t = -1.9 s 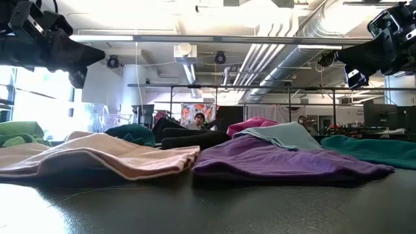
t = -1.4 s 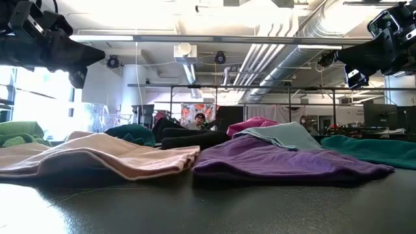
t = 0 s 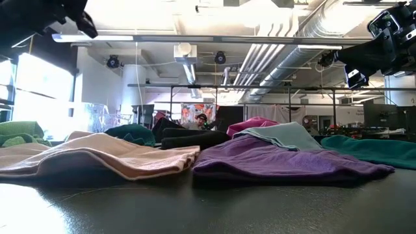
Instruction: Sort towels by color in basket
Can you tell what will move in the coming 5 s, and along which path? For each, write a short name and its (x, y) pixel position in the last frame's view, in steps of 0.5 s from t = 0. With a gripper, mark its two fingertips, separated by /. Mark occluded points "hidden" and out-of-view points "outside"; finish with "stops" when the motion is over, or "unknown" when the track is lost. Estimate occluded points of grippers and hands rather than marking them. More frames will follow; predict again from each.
peach towel: (98, 157) (98, 157) (98, 157) (98, 157) (104, 158) (109, 157) (127, 115) (144, 73) (142, 53) (111, 65) (95, 93)
left gripper: outside (174, 1)/(174, 4) (166, 46)/(166, 45) (152, 120)/(153, 113) (161, 158)/(164, 151) (159, 160)/(162, 156) (156, 106)/(159, 103) (154, 53)/(156, 50) (142, 28)/(145, 25) (117, 46)/(121, 43) (103, 77)/(107, 76)

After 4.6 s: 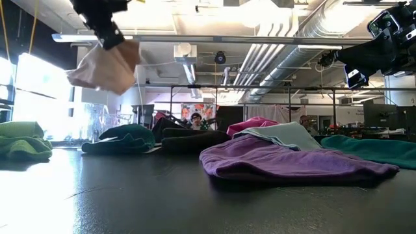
peach towel: (107, 66) (93, 97) (99, 116) (97, 125) (96, 129) (95, 130) (95, 132) (95, 135) stops
left gripper: (114, 48)/(118, 45) (101, 81)/(106, 80) (107, 104)/(111, 103) (110, 113)/(114, 113) (110, 115)/(113, 114) (105, 116)/(109, 114) (100, 125)/(105, 122) (101, 132)/(105, 130) (106, 111)/(109, 109) (109, 111)/(112, 109) (113, 113)/(115, 112)

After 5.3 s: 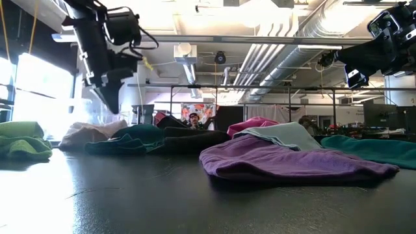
teal towel: (376, 151) (376, 151) (376, 151) (376, 151) (376, 151) (376, 151) (376, 151) (376, 151) (376, 151) (375, 152) (371, 141)
left gripper: (115, 114)/(118, 113) (146, 87)/(149, 85) (171, 60)/(171, 57) (168, 57)/(168, 54) (171, 60)/(171, 57) (174, 62)/(174, 60) (177, 69)/(177, 66) (179, 75)/(179, 73) stops
right gripper: (334, 55)/(335, 58) (334, 55)/(335, 58) (334, 55)/(335, 58) (335, 54)/(336, 57) (338, 52)/(339, 55) (340, 50)/(342, 54) (329, 67)/(332, 71) (318, 84)/(323, 88) (332, 120)/(336, 124) (339, 141)/(342, 144) (338, 130)/(342, 133)

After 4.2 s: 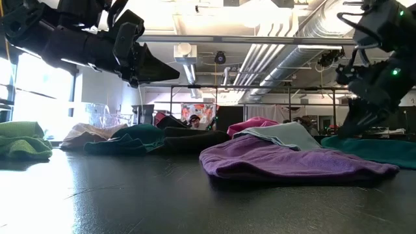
teal towel: (376, 151) (374, 152) (366, 117) (359, 86) hidden hidden hidden hidden hidden hidden hidden
left gripper: (179, 76)/(179, 73) (179, 76)/(179, 73) (179, 76)/(179, 73) (179, 75)/(179, 72) (179, 71)/(179, 69) (180, 68)/(180, 66) stops
right gripper: (337, 134)/(341, 138) (340, 145)/(343, 148) (333, 92)/(337, 94) (327, 40)/(330, 43) outside outside outside outside outside outside outside

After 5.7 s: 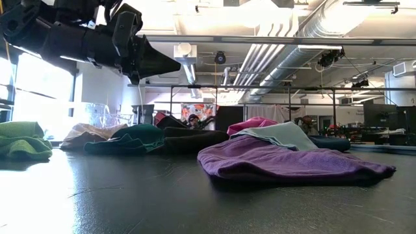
right gripper: outside outside outside (329, 78)/(331, 83) (304, 103)/(306, 110) (267, 80)/(270, 85) (262, 67)/(269, 73) (269, 59)/(276, 67) (270, 63)/(275, 73) (268, 70)/(273, 81) (267, 73)/(271, 86)

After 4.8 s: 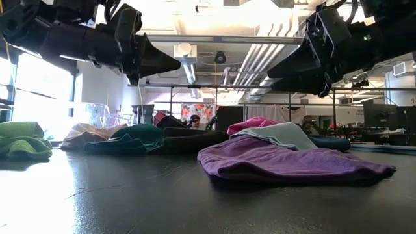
pale blue towel: (278, 137) (278, 137) (278, 137) (278, 137) (278, 137) (278, 137) (266, 112) (252, 81) (187, 74) (122, 68) (81, 96)
left gripper: (180, 66)/(180, 64) (180, 63)/(180, 60) (193, 65)/(193, 62) (223, 73)/(223, 70) (247, 79)/(247, 76) (270, 127)/(271, 123) (260, 107)/(262, 103) (240, 70)/(243, 67) (177, 62)/(180, 60) (113, 55)/(117, 53) (75, 83)/(79, 82)
right gripper: (267, 73)/(271, 86) (267, 73)/(271, 86) (267, 73)/(271, 86) (267, 74)/(271, 87) (268, 72)/(271, 85) (268, 53)/(269, 70) (271, 47)/(270, 66) (274, 44)/(272, 64) (272, 47)/(271, 66) (269, 51)/(269, 68) (268, 52)/(269, 69)

